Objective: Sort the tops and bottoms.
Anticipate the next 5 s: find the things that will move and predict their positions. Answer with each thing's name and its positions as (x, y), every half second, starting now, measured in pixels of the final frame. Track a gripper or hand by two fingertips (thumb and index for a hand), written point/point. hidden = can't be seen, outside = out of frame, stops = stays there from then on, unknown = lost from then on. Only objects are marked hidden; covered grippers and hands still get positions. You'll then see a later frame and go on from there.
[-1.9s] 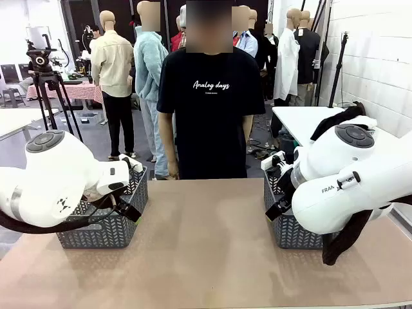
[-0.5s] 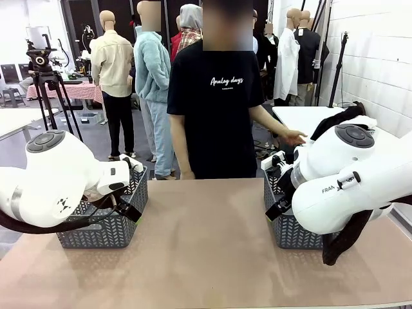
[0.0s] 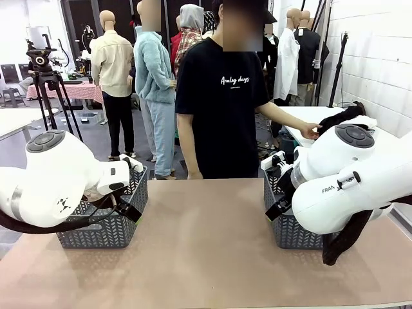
translucent white plastic basket: (343, 132) (343, 132) (340, 131) (320, 128) (279, 128) (222, 133) (186, 126) (182, 141) (195, 172) (205, 177) (220, 127)
blue denim shorts: hidden hidden hidden hidden (279, 131) (224, 136) (188, 128) (183, 144) (195, 177) (201, 199) (201, 200)
black drawstring shorts: hidden hidden hidden (321, 120) (284, 116) (222, 122) (191, 113) (190, 134) (202, 176) (209, 202) (209, 203)
white garment: (354, 124) (354, 124) (349, 123) (325, 118) (298, 114) hidden hidden hidden hidden (202, 223) (202, 223)
black garment: (337, 122) (337, 122) (334, 120) (319, 113) (282, 110) (227, 118) (198, 112) (191, 142) (192, 197) (192, 231) (192, 233)
hand on the left: (202, 182)/(198, 189) (205, 182)/(201, 189) (213, 181)/(209, 187) (248, 162)/(248, 172) (259, 125)/(267, 143) (195, 126)/(205, 139) (165, 121)/(177, 133) (170, 126)/(178, 138) (193, 140)/(192, 149) (203, 137)/(197, 146) (202, 98)/(201, 108)
hand on the right: (321, 126)/(319, 135) (324, 121)/(318, 133) (320, 120)/(315, 130) (303, 108)/(298, 116) (281, 93)/(279, 100) (249, 86)/(251, 91) (213, 92)/(217, 106) (203, 111)/(206, 127) (211, 136)/(210, 148) (223, 144)/(220, 156) (251, 129)/(247, 146)
robot's left gripper: (137, 221)/(118, 209) (137, 221)/(118, 209) (137, 221)/(118, 209) (137, 221)/(118, 209) (137, 220)/(117, 207) (126, 188)/(105, 177) (95, 155)/(77, 140) (92, 164)/(74, 151) stops
robot's right gripper: (289, 205)/(269, 219) (289, 205)/(269, 219) (289, 205)/(269, 219) (289, 205)/(269, 219) (289, 204)/(269, 217) (311, 175)/(288, 183) (337, 158)/(317, 160) (333, 142)/(313, 149) (337, 142)/(316, 152) (340, 135)/(319, 146) (339, 135)/(318, 146)

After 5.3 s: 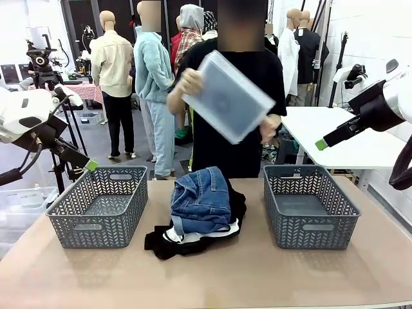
translucent white plastic basket: (229, 97) (317, 118) (338, 126) hidden hidden hidden hidden hidden hidden hidden hidden
hand on the left: (202, 75)/(203, 86) (254, 124)/(249, 130) (253, 139)/(255, 144) (237, 149)/(238, 155) (218, 160)/(216, 168) (198, 169)/(194, 176) (183, 175)/(179, 180) (187, 175)/(182, 181) (196, 172)/(192, 179) (199, 168)/(196, 174) (198, 164)/(196, 169)
hand on the right: (267, 119)/(263, 140) (315, 123)/(316, 122) (320, 132)/(323, 122) (304, 145)/(308, 138) (285, 157)/(290, 156) (268, 168)/(272, 170) (260, 174)/(261, 178) (266, 173)/(268, 178) (274, 171)/(277, 177) (271, 168)/(273, 174) (267, 164)/(268, 169)

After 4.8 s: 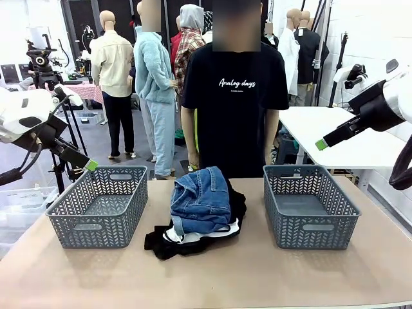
robot's left gripper: (94, 167)/(76, 153) (94, 167)/(76, 153) (94, 167)/(76, 153) (98, 166)/(80, 152) (145, 165)/(127, 152) (180, 177)/(160, 166) (182, 177)/(162, 166) (205, 181)/(181, 172) (202, 191)/(176, 185) (203, 189)/(177, 187) (203, 193)/(176, 192)

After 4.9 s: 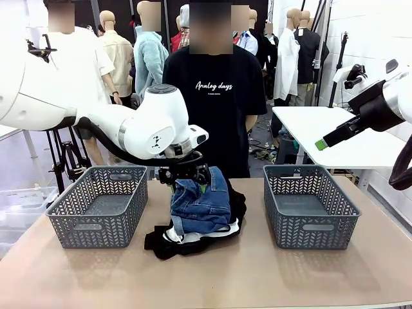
blue denim shorts: (201, 201) (201, 201) (201, 201) (201, 201) (194, 195) (175, 170) (200, 161) stops
robot's left gripper: (203, 192)/(176, 191) (200, 195)/(181, 195) (195, 196)/(188, 196) (197, 193)/(195, 193) (196, 186)/(195, 186) (187, 115)/(185, 115) (204, 92)/(202, 92) (206, 96)/(203, 96) stops

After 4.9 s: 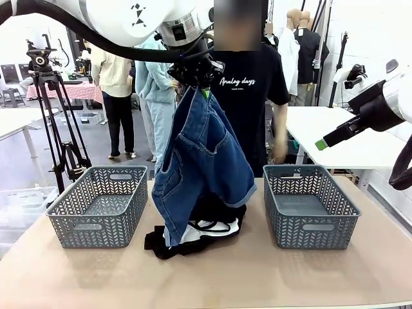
blue denim shorts: (201, 163) (201, 163) (201, 163) (201, 163) (201, 163) (223, 154) (261, 139) (298, 124) (287, 116) (281, 116) (302, 100)
hand on the right: (272, 158)/(277, 165) (318, 103)/(322, 115) (310, 122)/(315, 138) (306, 126)/(312, 143) (305, 125)/(311, 141) outside outside outside outside outside outside
robot's left gripper: (206, 95)/(204, 95) (206, 95)/(204, 95) (206, 95)/(204, 95) (206, 95)/(204, 95) (206, 95)/(204, 95) (206, 95)/(204, 95) (223, 75)/(221, 75) (292, 30)/(289, 30) (291, 27)/(288, 28) (293, 31)/(291, 32) (315, 9)/(312, 10)
robot's right gripper: (339, 136)/(318, 146) (339, 136)/(318, 146) (339, 136)/(318, 146) (339, 136)/(318, 146) (343, 134)/(322, 144) outside/(387, 128) outside/(394, 128) stops

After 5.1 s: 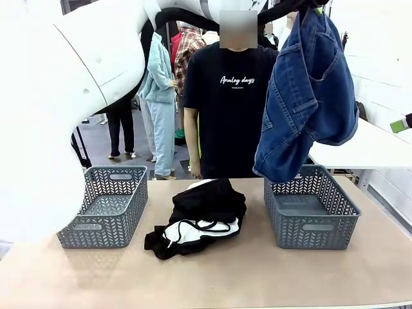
blue denim shorts: (307, 97) (303, 118) (299, 139) (295, 161) (298, 174) (301, 187) (303, 200) (303, 198) (303, 197) (305, 198) (306, 203)
robot's left gripper: (319, 9)/(317, 10) (325, 40)/(322, 41) (307, 90)/(305, 90) (305, 99)/(303, 99) (330, 155)/(327, 156) (307, 186)/(305, 186) (311, 205)/(309, 205) (311, 186)/(307, 186) (318, 184)/(300, 182) (329, 171)/(298, 169) (329, 170)/(298, 169)

